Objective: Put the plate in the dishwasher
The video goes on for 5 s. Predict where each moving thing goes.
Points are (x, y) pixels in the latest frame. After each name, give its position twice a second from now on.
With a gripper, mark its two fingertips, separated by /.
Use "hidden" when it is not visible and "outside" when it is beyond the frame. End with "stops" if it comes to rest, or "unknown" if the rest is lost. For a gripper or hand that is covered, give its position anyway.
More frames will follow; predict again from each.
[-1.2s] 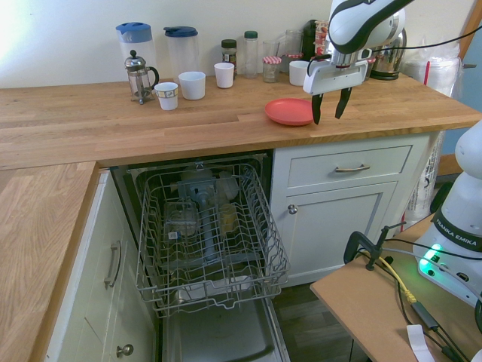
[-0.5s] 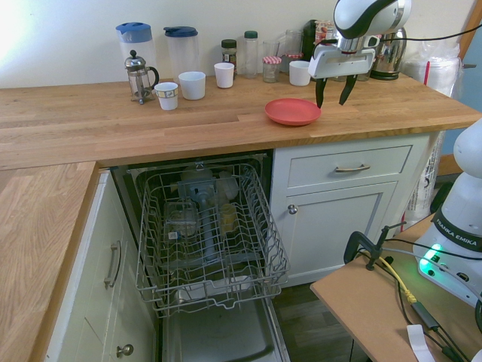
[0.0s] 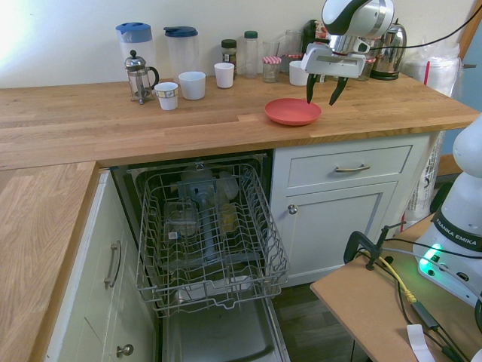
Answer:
red plate: (293, 112) (293, 112) (293, 112) (291, 112) (288, 112) (287, 110) (285, 96) (271, 77) (243, 82) (230, 89) (208, 91)
robot gripper: (309, 103)/(331, 105) (305, 105)/(326, 109) (300, 108)/(321, 114) (302, 110)/(318, 113) (305, 112)/(314, 111) (308, 109)/(312, 109) (308, 89)/(312, 88) (295, 63)/(298, 61) (263, 57)/(265, 54) (244, 58)/(244, 55) (214, 56)/(214, 53)

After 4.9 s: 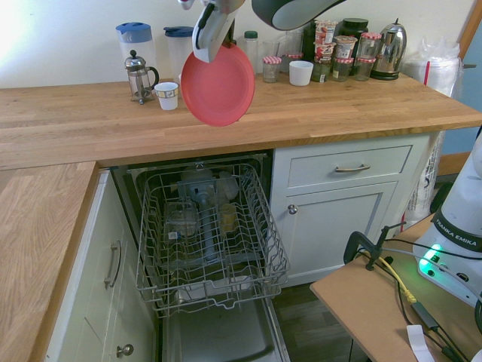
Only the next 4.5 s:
red plate: (218, 84) (185, 112) (174, 130) (169, 175) (176, 196) (184, 216) (183, 227) (183, 238) (184, 240) (187, 241)
robot gripper: (227, 48)/(227, 45) (179, 78)/(180, 74) (161, 100)/(162, 96) (150, 159)/(151, 155) (156, 183)/(157, 179) (164, 204)/(165, 201) (168, 216)/(169, 213) (169, 227)/(169, 223) (167, 236)/(168, 220) (166, 242)/(168, 214)

